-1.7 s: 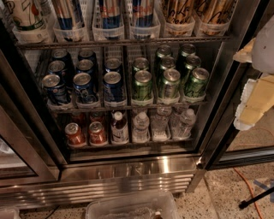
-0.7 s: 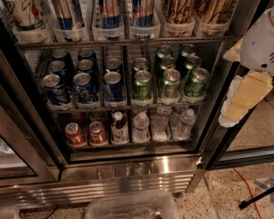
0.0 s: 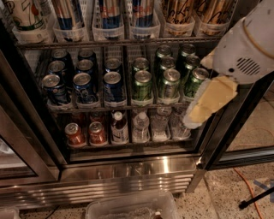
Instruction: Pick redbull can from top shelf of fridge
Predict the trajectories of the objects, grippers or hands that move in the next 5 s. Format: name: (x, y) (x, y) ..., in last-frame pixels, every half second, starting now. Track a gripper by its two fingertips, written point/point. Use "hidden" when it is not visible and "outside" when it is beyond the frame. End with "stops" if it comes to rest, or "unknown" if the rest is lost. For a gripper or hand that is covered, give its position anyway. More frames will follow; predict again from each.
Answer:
robot gripper: (187, 125)/(201, 62) (155, 129)/(183, 74) (136, 132)/(176, 84) (133, 124)/(176, 81) (132, 120)/(180, 78) (131, 118)/(186, 76) (134, 114)/(192, 72) (138, 102)/(195, 66) (141, 86)/(194, 58) (137, 87)/(191, 55) (131, 95)/(184, 53)

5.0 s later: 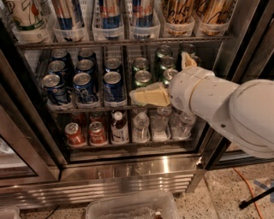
robot gripper: (131, 95)/(184, 53) (137, 105)/(190, 63) (131, 112)/(184, 65) (130, 108)/(183, 63) (130, 103)/(182, 57) (132, 97)/(182, 49) (134, 91)/(182, 42) (137, 86)/(185, 37) (136, 77)/(187, 31) (135, 66)/(188, 22) (134, 53)/(187, 12)

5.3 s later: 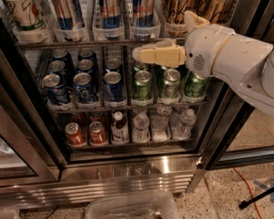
robot gripper: (134, 53)/(187, 12) (136, 47)/(178, 15) (138, 44)/(174, 16) (137, 39)/(170, 14) (135, 35)/(165, 12) (128, 27)/(156, 7) (122, 23)/(152, 4) (123, 22)/(152, 4) (127, 19)/(150, 4) (130, 18)/(151, 4) (131, 17)/(151, 3)

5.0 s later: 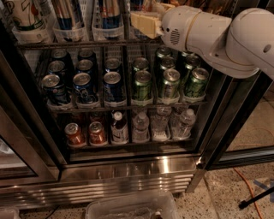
blue and silver Red Bull can: (141, 14) (141, 12) (140, 8) (142, 6) (144, 6) (143, 11) (141, 16) (143, 24) (144, 27) (144, 25) (140, 20)
robot gripper: (131, 17)/(151, 3) (131, 15)/(152, 3) (129, 10)/(152, 0) (131, 9)/(155, 0) (133, 9)/(158, 0) (130, 15)/(158, 2) (126, 22)/(155, 7) (127, 37)/(154, 19) (128, 40)/(154, 21) (128, 39)/(154, 19) (124, 34)/(151, 12)

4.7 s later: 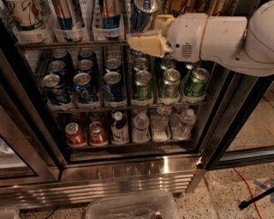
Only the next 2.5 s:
blue and silver Red Bull can: (143, 24) (138, 18) (133, 26) (129, 43) (128, 63) (134, 84)
robot gripper: (128, 38)/(154, 19) (121, 33)/(150, 9) (117, 43)/(146, 19) (113, 62)/(142, 37) (113, 82)/(140, 56) (119, 101)/(146, 78)

